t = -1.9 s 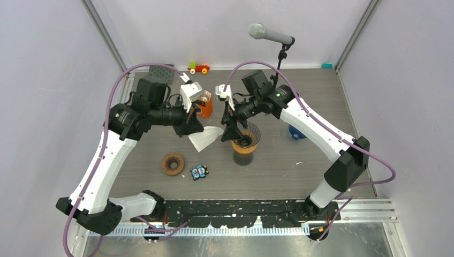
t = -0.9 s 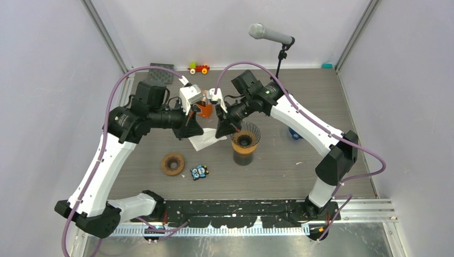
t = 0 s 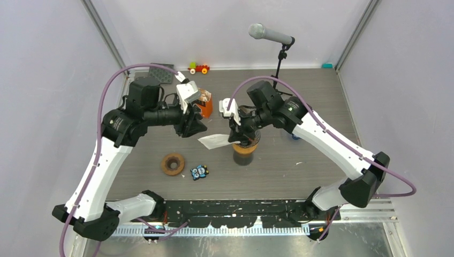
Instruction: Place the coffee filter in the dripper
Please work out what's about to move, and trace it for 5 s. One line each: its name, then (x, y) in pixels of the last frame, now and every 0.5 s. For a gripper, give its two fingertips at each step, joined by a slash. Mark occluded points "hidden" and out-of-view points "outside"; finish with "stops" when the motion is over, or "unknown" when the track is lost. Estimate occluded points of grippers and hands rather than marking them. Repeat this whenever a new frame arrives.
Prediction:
white paper coffee filter: (216, 141) (222, 143) (223, 146) (224, 146) (224, 147) (223, 147) (224, 147) (224, 149) (224, 149) (225, 147) (226, 145)
robot's left gripper: (203, 118)/(208, 128) (216, 124)/(219, 133) (219, 130)/(222, 139) (220, 132)/(223, 142) (219, 133)/(222, 144) (219, 133)/(222, 144) (220, 136)/(222, 148) (220, 137)/(222, 149) (221, 135)/(225, 146) (223, 138)/(226, 147) (227, 143)/(227, 143)
robot's right gripper: (229, 140)/(229, 140) (236, 141)/(236, 141) stops

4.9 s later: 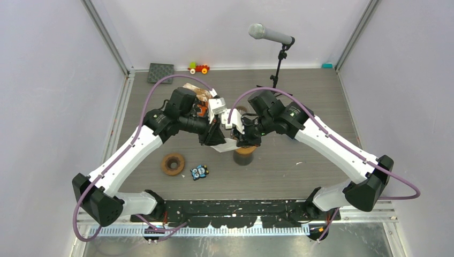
robot's left gripper: (227, 142)/(227, 144) (227, 140)/(227, 141) (232, 137)/(232, 137) (234, 137)/(234, 137) (234, 137)/(234, 137) (234, 136)/(234, 137) (233, 132)/(234, 133) (231, 127)/(233, 131) (232, 128)/(235, 137) stops
robot's right gripper: (237, 144)/(237, 144) (240, 150)/(240, 134) (248, 146)/(247, 127) (242, 149)/(240, 132) (241, 150)/(239, 134) (239, 151)/(237, 137) (236, 146)/(236, 145) stops

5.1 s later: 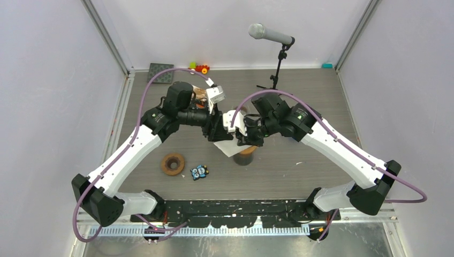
white paper coffee filter: (231, 146) (231, 147) (231, 147) (231, 149) (232, 150) (231, 149) (230, 143) (233, 136) (238, 130) stops
robot's left gripper: (230, 127)/(233, 137) (231, 126)/(235, 135) (232, 127)/(236, 136) (234, 130)/(237, 138) (236, 137)/(238, 144) (238, 140)/(238, 141) (239, 138)/(239, 138) (243, 130)/(243, 130) (249, 124)/(249, 124) (249, 122)/(250, 122) (247, 119)/(247, 119)
robot's right gripper: (238, 144)/(238, 144) (238, 145)/(238, 145) (238, 145)/(238, 145) (238, 145)/(238, 145) (239, 147)/(239, 147) (239, 146)/(239, 145) (239, 149)/(239, 144) (241, 144)/(241, 143) (248, 139)/(248, 139) stops

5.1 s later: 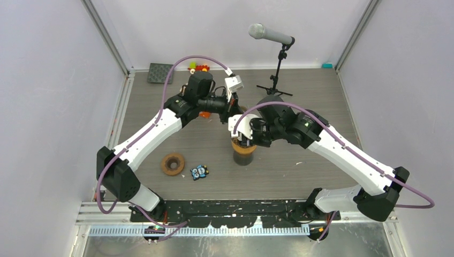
white paper coffee filter: (239, 128) (238, 129) (238, 130) (238, 130) (238, 132) (242, 135) stops
robot's left gripper: (247, 119)/(247, 119) (247, 121)/(247, 122) (247, 124)/(247, 124) (246, 124)/(247, 124) (245, 125)/(245, 126) (243, 129)/(243, 129) stops
robot's right gripper: (248, 140)/(248, 140) (247, 143)/(247, 141) (245, 148)/(245, 140) (244, 150)/(244, 138) (247, 145)/(249, 132) (259, 134)/(265, 122) (256, 132)/(265, 124) (253, 133)/(262, 128) (251, 138)/(260, 133) (251, 143)/(260, 138) (251, 142)/(259, 138)

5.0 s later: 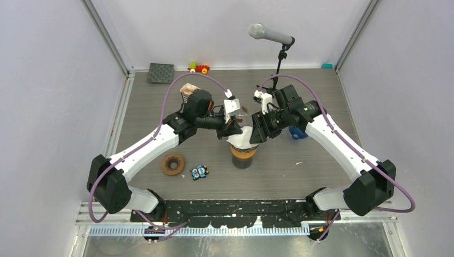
robot's left gripper: (243, 131)/(243, 132) (243, 132)/(243, 133) (241, 123)/(244, 133) (232, 122)/(242, 135) (230, 130)/(243, 138) (230, 134)/(243, 140) (227, 132)/(239, 139) (227, 131)/(239, 138) (228, 137)/(238, 142) stops

